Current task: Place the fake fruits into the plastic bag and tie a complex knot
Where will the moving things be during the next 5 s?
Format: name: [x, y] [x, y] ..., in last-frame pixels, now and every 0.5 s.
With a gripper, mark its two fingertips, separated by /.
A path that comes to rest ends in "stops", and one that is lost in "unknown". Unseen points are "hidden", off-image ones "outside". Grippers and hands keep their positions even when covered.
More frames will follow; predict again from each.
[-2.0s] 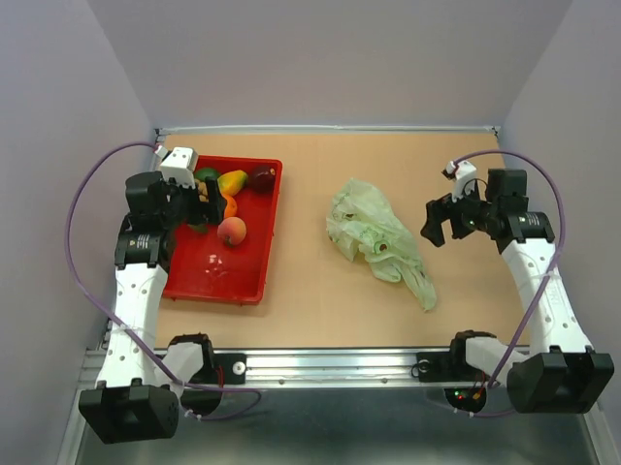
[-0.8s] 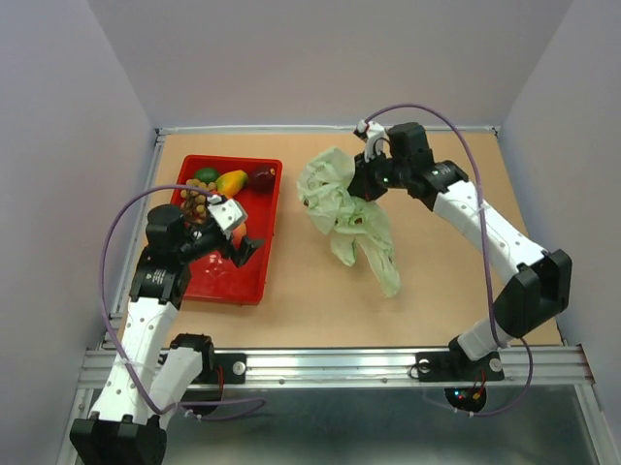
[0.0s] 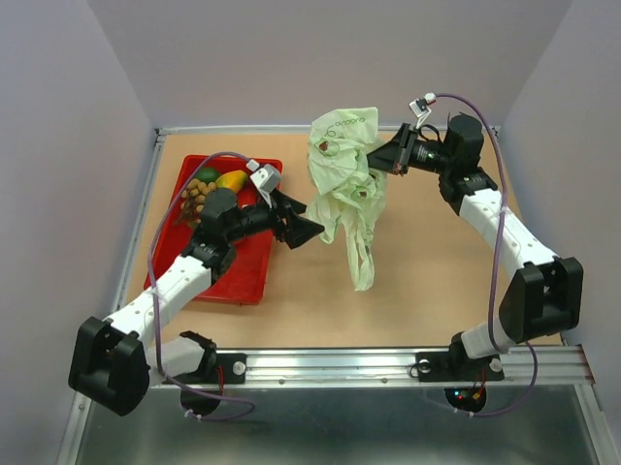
light green plastic bag: [347, 180] [355, 193] [362, 205] [371, 215] [380, 223] [377, 228] [371, 229] [374, 223] [372, 221] [373, 194] [356, 182]
robot's left gripper: [308, 207]/[323, 225] [300, 195]/[300, 195] [266, 208]/[266, 208] [308, 217]/[308, 217] [311, 217]/[311, 217] [315, 215]/[315, 215] [318, 212]/[318, 212] [320, 210]/[320, 210] [311, 204]/[315, 201] [283, 215]/[296, 213] [308, 200]/[327, 198]
robot's right gripper: [359, 160]/[359, 160] [386, 156]/[386, 156] [424, 188]/[424, 188] [423, 211]/[441, 213] [429, 200]/[458, 186] [407, 207]/[420, 192] [367, 254]/[373, 242] [361, 247]/[368, 236] [363, 242]/[363, 242] [381, 191]/[381, 191] [364, 183]/[364, 183]

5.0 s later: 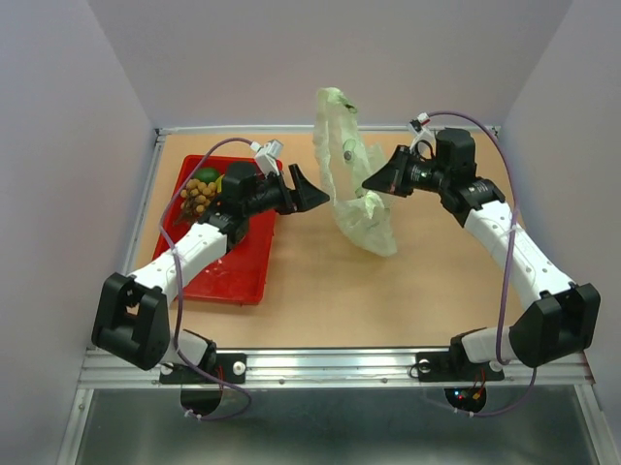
light green plastic bag: [355, 181] [357, 194] [361, 207] [359, 215] [357, 225] [351, 208] [341, 200] [346, 201] [371, 184] [376, 201] [372, 207]
robot's left gripper: [308, 199]/[328, 196] [315, 183]/[332, 183] [330, 175]/[351, 176] [344, 182]/[363, 181] [356, 181]/[375, 181] [345, 179]/[345, 179] [327, 171]/[327, 171] [337, 178]/[337, 178] [315, 182]/[315, 182] [306, 181]/[317, 198] [348, 215]/[346, 250]
robot's right gripper: [363, 183]/[363, 183] [362, 188]/[362, 188] [357, 200]/[357, 200] [356, 208]/[356, 208] [355, 215]/[355, 215] [372, 209]/[372, 209] [387, 206]/[412, 195] [372, 199]/[389, 194] [417, 163]/[417, 163] [405, 185]/[405, 185] [393, 193]/[393, 193]

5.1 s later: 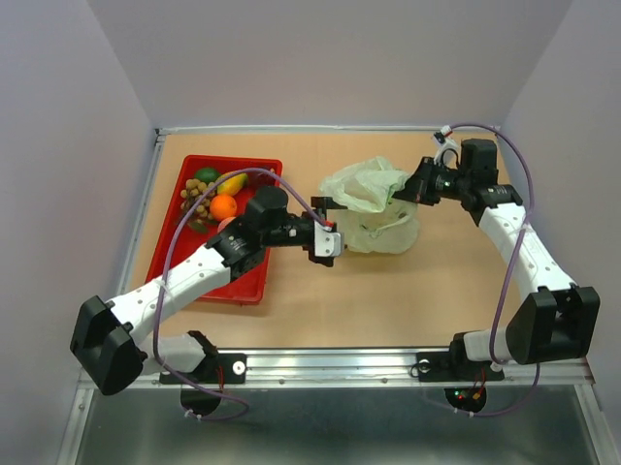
light green plastic bag: [372, 207] [371, 209] [365, 211] [368, 209] [370, 206] [371, 206] [380, 205] [387, 203] [390, 209] [391, 218] [386, 221]
robot's left gripper: [347, 209]/[347, 245] [357, 202]/[358, 211] [330, 146]/[330, 146] [309, 141]/[318, 144] [307, 180]/[316, 218] [332, 215]/[330, 240] [327, 253]/[327, 253] [325, 245]/[327, 283] [235, 193]/[261, 214] [223, 220]/[251, 227] [221, 231]/[249, 233]
robot's right gripper: [391, 194]/[391, 194] [382, 201]/[382, 201] [385, 216]/[385, 216] [379, 216]/[379, 216] [371, 199]/[371, 199] [370, 196]/[370, 196] [390, 178]/[390, 178] [390, 180]/[390, 180] [389, 196]/[389, 196] [386, 198]/[386, 198] [378, 205]/[378, 205]

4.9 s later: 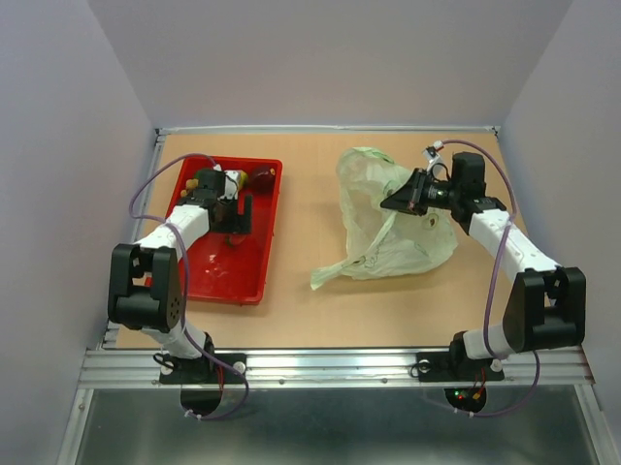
light green plastic bag: [389, 222] [366, 218] [346, 213] [350, 232] [355, 230] [359, 234] [360, 235] [359, 233] [342, 199] [351, 202] [351, 213]
pink peach: [232, 231] [251, 201] [315, 182] hidden hidden hidden hidden hidden hidden [319, 215] [336, 237]
robot's left gripper: [220, 229]/[249, 231] [241, 210]/[264, 211] [302, 176]/[321, 189] [318, 195]/[341, 210] [287, 198]/[313, 206] [309, 223]/[327, 225] [308, 230]/[327, 234] [311, 236]/[326, 236] [308, 195]/[308, 195] [315, 215]/[315, 215] [316, 192]/[316, 192]
robot's right gripper: [380, 204]/[380, 204] [370, 198]/[370, 198] [370, 189]/[370, 189] [370, 195]/[370, 195] [370, 196]/[370, 196] [370, 197]/[370, 197] [369, 198]/[369, 198] [369, 198]/[369, 198] [383, 185]/[383, 185] [393, 215]/[393, 215] [390, 206]/[390, 206]

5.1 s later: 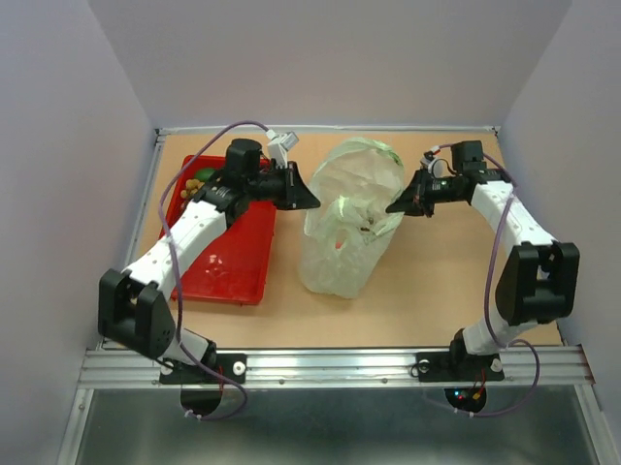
round orange: hidden [223, 207] [223, 207] [223, 207] [223, 207] hidden hidden [291, 148] [334, 205] [334, 215] hidden
robot's left gripper: [319, 203]/[319, 203] [278, 167]/[302, 174] [210, 173]/[239, 184] [209, 202]/[237, 209] [219, 211]/[246, 217] [224, 208]/[251, 212] [232, 196]/[255, 200] [312, 120]/[331, 135] [324, 228]/[334, 246] [333, 188]/[349, 208] [305, 172]/[327, 195]
robot's right gripper: [386, 210]/[386, 210] [383, 211]/[383, 211] [381, 213]/[381, 213] [382, 211]/[382, 211] [384, 210]/[384, 210] [385, 212]/[385, 212] [386, 213]/[386, 213] [384, 211]/[384, 211] [384, 194]/[384, 194] [381, 198]/[381, 198] [381, 201]/[381, 201]

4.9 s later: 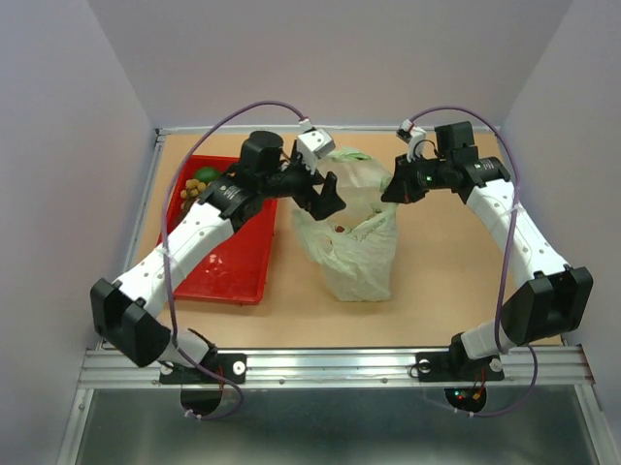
dark red apple: hidden [262, 178] [262, 178] [262, 178] [262, 180] [286, 185] [326, 193] [361, 201] hidden hidden hidden
robot's left gripper: [323, 180]/[344, 203] [238, 143]/[263, 167] [248, 158]/[264, 178] [254, 164]/[268, 183] [258, 175]/[270, 191] [255, 134]/[270, 153] [339, 147]/[348, 176] [358, 167]/[368, 198] [243, 114]/[269, 139] [229, 173]/[249, 191] [224, 173]/[242, 192]

